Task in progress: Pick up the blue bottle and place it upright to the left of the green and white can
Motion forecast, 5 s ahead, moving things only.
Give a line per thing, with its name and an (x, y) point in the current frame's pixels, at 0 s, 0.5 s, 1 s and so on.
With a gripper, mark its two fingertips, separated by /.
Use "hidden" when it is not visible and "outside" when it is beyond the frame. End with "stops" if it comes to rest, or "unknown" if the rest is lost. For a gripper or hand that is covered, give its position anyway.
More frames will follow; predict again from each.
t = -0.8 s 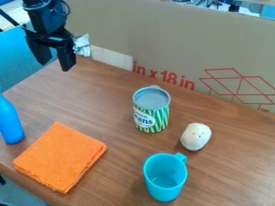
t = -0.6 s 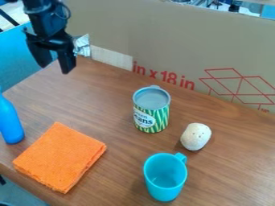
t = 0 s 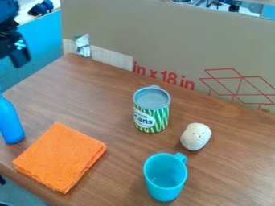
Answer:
blue bottle: (8, 117) (8, 117) (8, 117) (8, 117) (8, 116) (8, 112) (9, 109) (32, 94) (63, 78) (83, 75) (96, 75)
black robot gripper: (0, 58)/(20, 66) outside outside outside (0, 91)/(10, 99) (0, 89)/(11, 97) (0, 88)/(11, 94) (24, 73)/(35, 79) (56, 58)/(67, 62) (77, 56)/(87, 60) (89, 57)/(100, 61)

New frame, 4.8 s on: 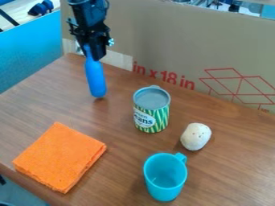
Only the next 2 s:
blue bottle: (95, 74) (98, 76) (102, 78) stops
black robot gripper: (88, 56)/(98, 60) (90, 58)/(104, 63) (92, 61)/(109, 67) (79, 63)/(98, 71) (59, 69)/(77, 81)

